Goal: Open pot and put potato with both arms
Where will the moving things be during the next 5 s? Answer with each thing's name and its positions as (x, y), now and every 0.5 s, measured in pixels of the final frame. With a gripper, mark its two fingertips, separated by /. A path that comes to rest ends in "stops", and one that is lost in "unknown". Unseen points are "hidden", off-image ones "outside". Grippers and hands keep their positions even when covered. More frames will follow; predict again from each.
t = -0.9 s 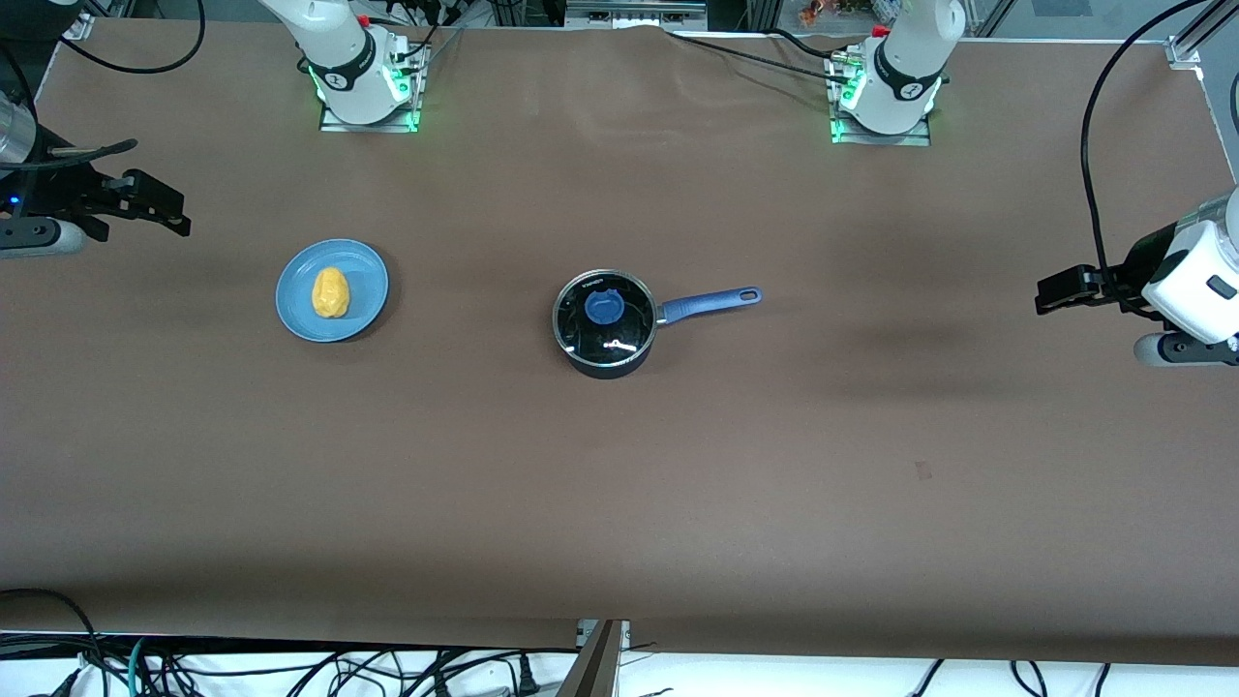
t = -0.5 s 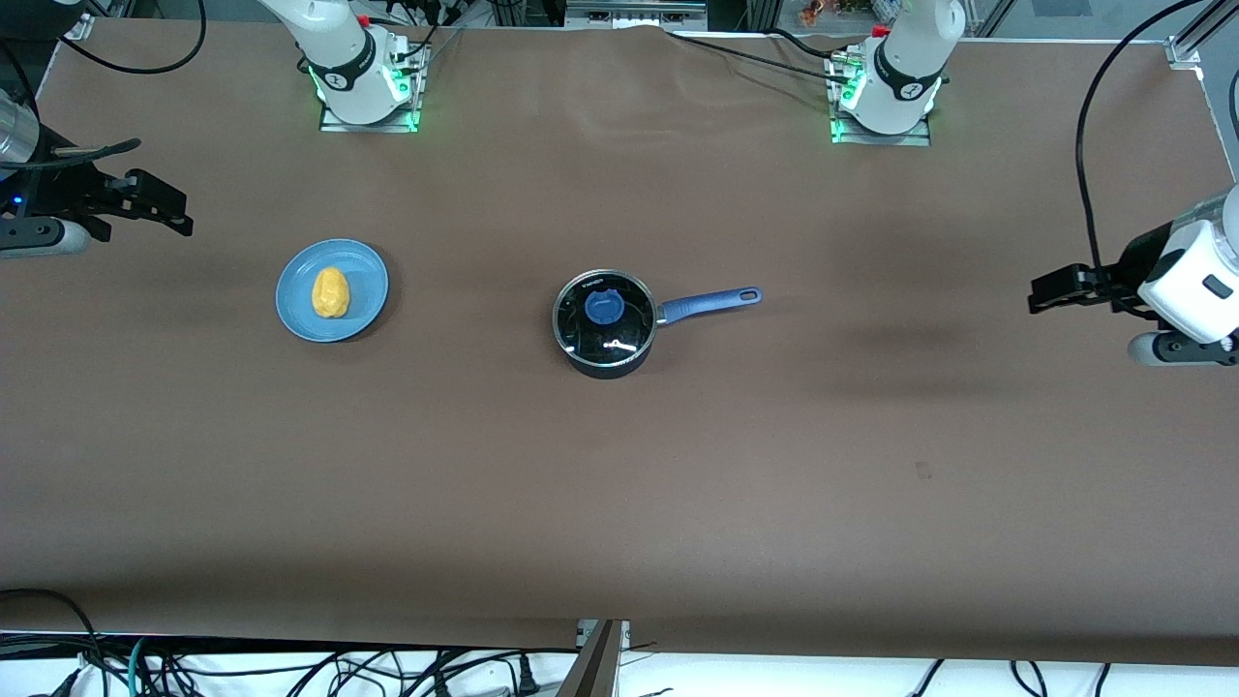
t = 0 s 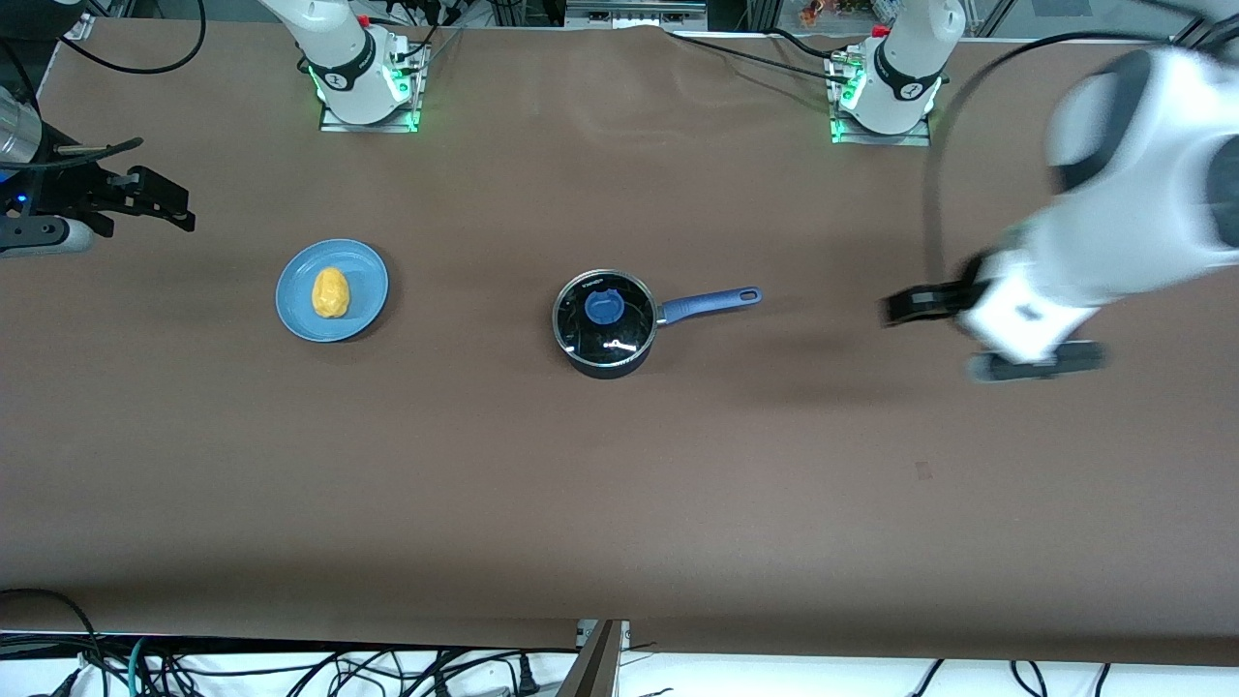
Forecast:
glass lid with blue knob: (604, 318) (604, 318) (604, 318) (604, 318) (604, 318) (607, 318) (622, 320) (709, 366) (866, 418) (929, 426) (927, 418)
yellow potato: (331, 292) (331, 292) (331, 292) (331, 292) (331, 292) (331, 292) (331, 292) (331, 292) (329, 290) (380, 285) (463, 280)
robot's left gripper: (885, 319)/(952, 311) (662, 334)/(720, 317) (589, 317)/(644, 306) (574, 302)/(627, 293) (576, 306)/(626, 298) (582, 311)/(622, 304) (589, 316)/(623, 309) (649, 346)/(687, 341) (865, 414)/(904, 419) (929, 416)/(961, 425) (917, 407)/(951, 417)
robot's right gripper: (115, 230)/(189, 225) (115, 229)/(189, 224) (120, 224)/(193, 219) (131, 223)/(203, 218) (157, 225)/(224, 220) (217, 261)/(276, 256) (270, 284)/(323, 278) (303, 307)/(349, 301) (313, 308)/(344, 303) (301, 292)/(337, 287) (419, 287)/(456, 290)

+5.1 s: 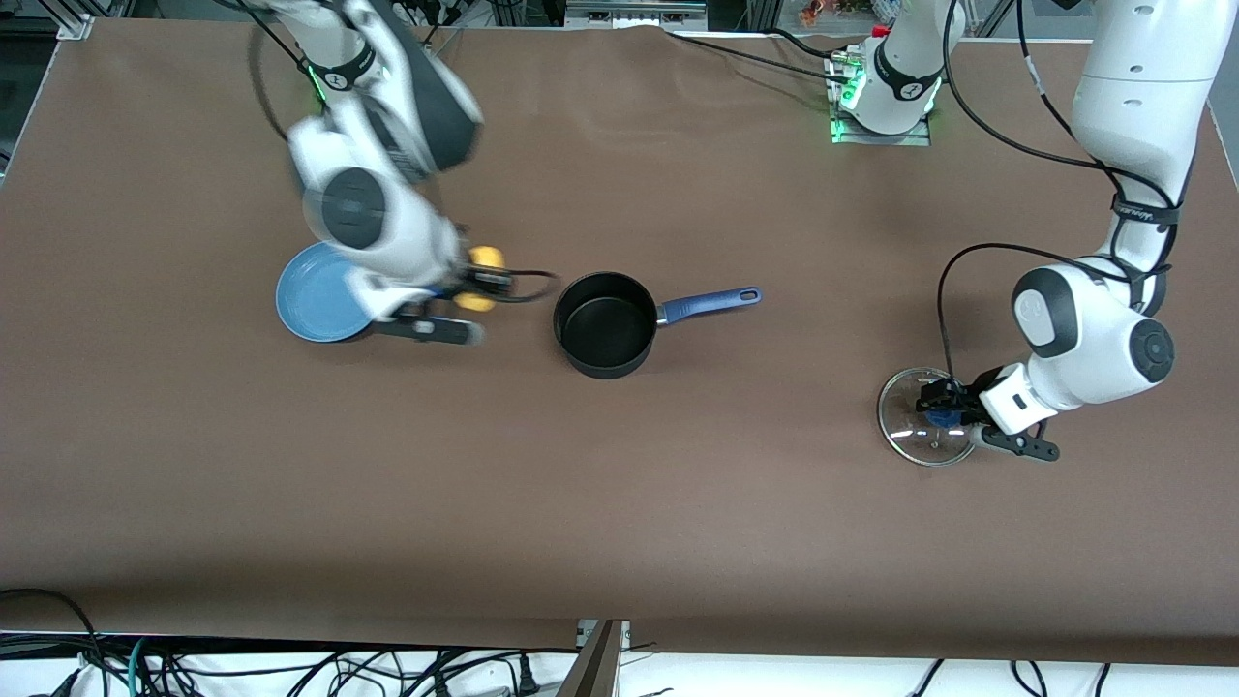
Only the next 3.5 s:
yellow potato: (480, 279) (579, 307) (605, 321) stops
robot's left gripper: (919, 408)/(960, 420) (970, 388)/(1020, 402) (1033, 316)/(1099, 318) (1051, 287)/(1125, 288) stops
robot's right gripper: (461, 290)/(498, 295) (575, 324)/(609, 329) (589, 330)/(621, 334) (581, 330)/(627, 337) (549, 329)/(604, 339) (393, 318)/(459, 327) (210, 285)/(283, 283) (115, 252)/(185, 255)

